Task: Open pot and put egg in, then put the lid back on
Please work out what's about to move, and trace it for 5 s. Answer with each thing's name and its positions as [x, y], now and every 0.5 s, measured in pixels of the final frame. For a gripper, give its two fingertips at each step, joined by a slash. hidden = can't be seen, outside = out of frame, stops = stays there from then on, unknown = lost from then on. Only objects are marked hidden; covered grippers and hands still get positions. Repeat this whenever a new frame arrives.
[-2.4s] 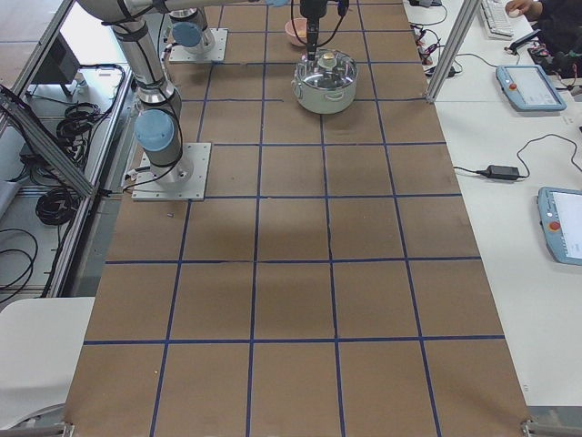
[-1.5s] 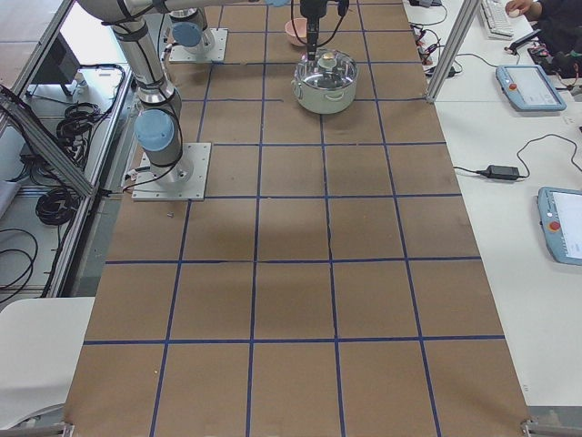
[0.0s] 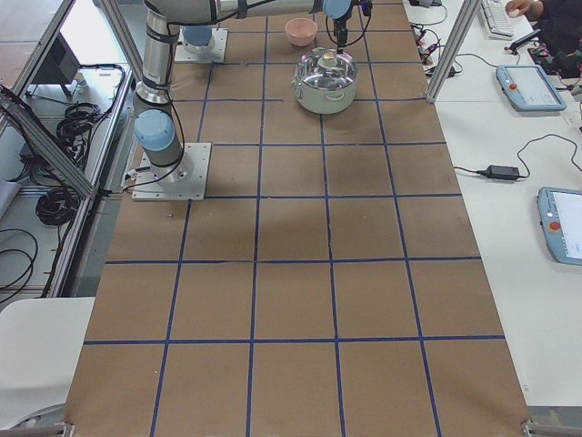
glass pot lid: [326, 67] [326, 67] [326, 67] [326, 67] [326, 67] [326, 67] [324, 54] [318, 50] [314, 51] [314, 68] [314, 75]
robot's left gripper: outside/[299, 5] [295, 9]/[298, 19] [294, 21]/[297, 31] [296, 25]/[299, 36] [297, 26]/[300, 36] [299, 26]/[302, 37] [301, 27]/[303, 37] [301, 28]/[303, 39] stops
robot's right gripper: [338, 36]/[341, 53] [329, 51]/[331, 66] [329, 53]/[331, 68] [332, 52]/[333, 67] [331, 55]/[332, 68] [330, 58]/[331, 66] [327, 40]/[328, 48] [315, 27]/[315, 35] [322, 47]/[322, 57] [318, 61]/[318, 72] [316, 59]/[315, 70]

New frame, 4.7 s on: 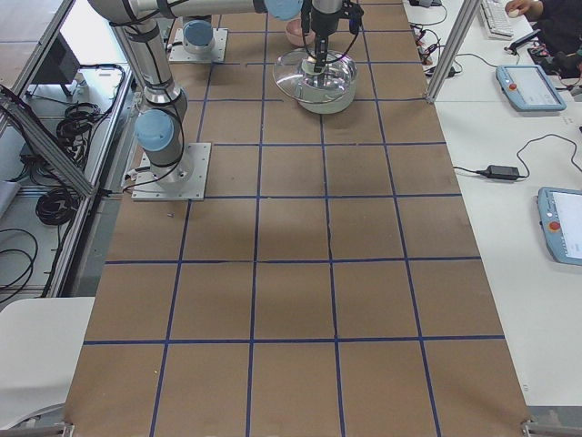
robot's left gripper: [302, 31]/[303, 41] [301, 32]/[303, 42] [299, 35]/[301, 44] [300, 36]/[302, 43] [301, 37]/[302, 42] [302, 36]/[303, 41] [303, 35]/[304, 40] [308, 27]/[309, 32] [318, 12]/[319, 18] [327, 21]/[330, 26] [328, 45]/[330, 50]

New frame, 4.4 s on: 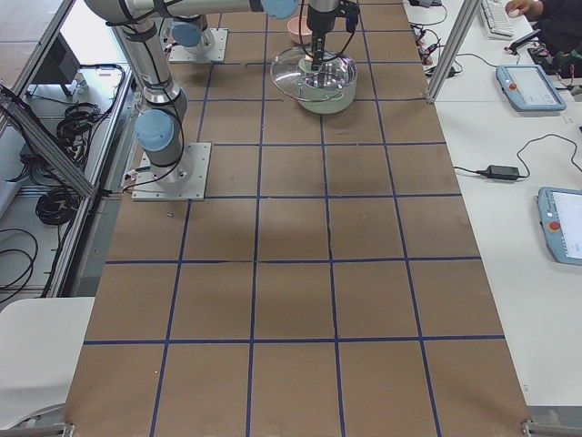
glass pot lid: [313, 74] [313, 74] [313, 74] [313, 74] [313, 73] [314, 73] [316, 68] [319, 61] [323, 57] [326, 62] [326, 64]
robot's left gripper: [327, 19]/[329, 24] [328, 42]/[331, 47] [325, 56]/[327, 62] [324, 57]/[326, 64] [326, 37]/[329, 47] [315, 4]/[319, 15] outside outside stops
robot's right gripper: [315, 59]/[315, 70] [315, 59]/[315, 70] [315, 59]/[315, 70] [315, 59]/[315, 70] [315, 59]/[315, 70] [316, 59]/[316, 69] [329, 50]/[329, 60] [332, 39]/[333, 48] [326, 46]/[327, 54] [330, 52]/[330, 61] [331, 54]/[331, 62]

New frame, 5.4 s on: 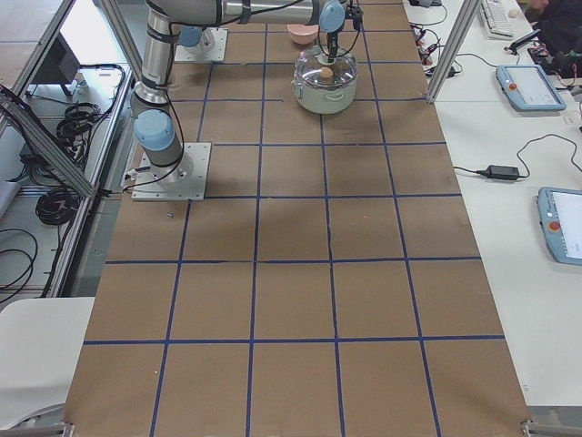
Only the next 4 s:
robot's right gripper: [330, 54]/[331, 62] [330, 57]/[331, 65] [331, 58]/[331, 66] [331, 58]/[332, 65] [331, 59]/[332, 67] [329, 46]/[331, 61] [317, 31]/[319, 47] [317, 43]/[319, 60] [321, 49]/[322, 67]

